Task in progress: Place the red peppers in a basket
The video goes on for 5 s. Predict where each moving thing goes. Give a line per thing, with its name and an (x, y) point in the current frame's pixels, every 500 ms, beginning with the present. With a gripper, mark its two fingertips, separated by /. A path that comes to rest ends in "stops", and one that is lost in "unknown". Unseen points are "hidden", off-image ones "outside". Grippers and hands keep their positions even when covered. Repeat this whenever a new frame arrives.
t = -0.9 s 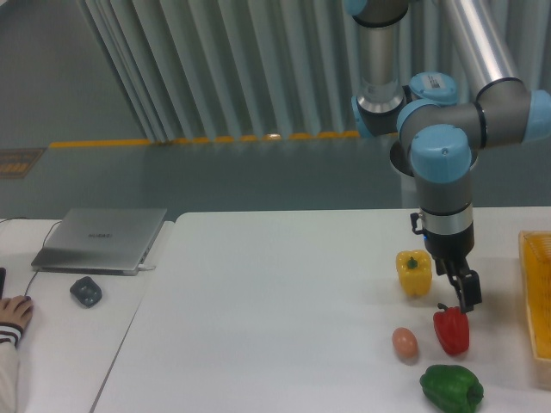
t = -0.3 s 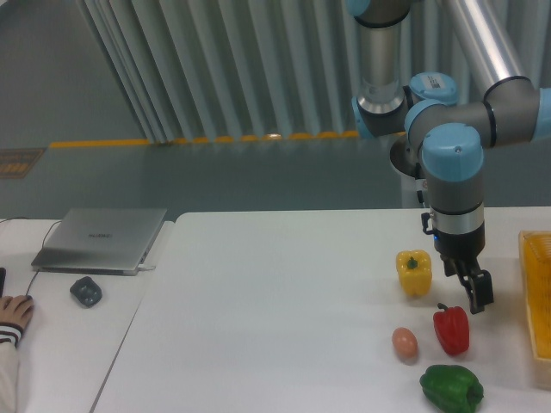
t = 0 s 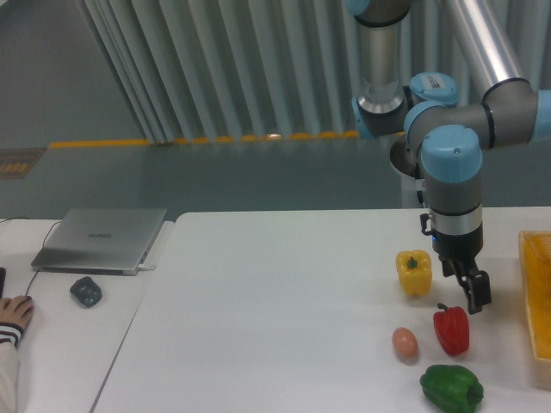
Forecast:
gripper: (474, 310)/(449, 276) (467, 311)/(441, 278) (472, 310)/(438, 282) (486, 320)/(436, 309) (501, 331)/(448, 333) (493, 333)/(441, 334) (489, 334)/(438, 334) (486, 334)/(436, 334) (484, 334)/(437, 332) (479, 333)/(435, 331) (471, 332)/(439, 329)

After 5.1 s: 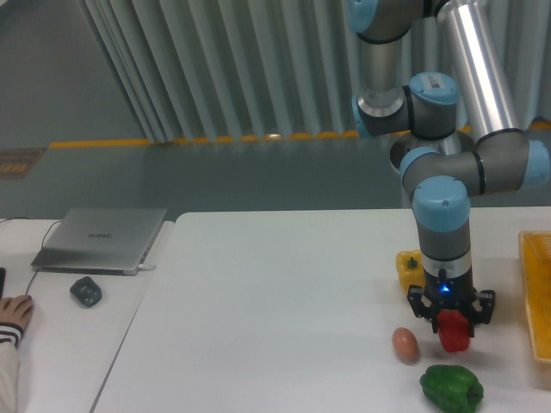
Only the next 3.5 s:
red bell pepper: (453, 328) (456, 318) (491, 306) (526, 294) (545, 291) hidden hidden hidden
gripper: (469, 332)/(442, 330) (470, 323)/(445, 320) (479, 302)/(457, 292) (531, 300)/(513, 284) outside/(539, 276) outside/(541, 266) outside/(537, 267) (543, 307)/(517, 271)

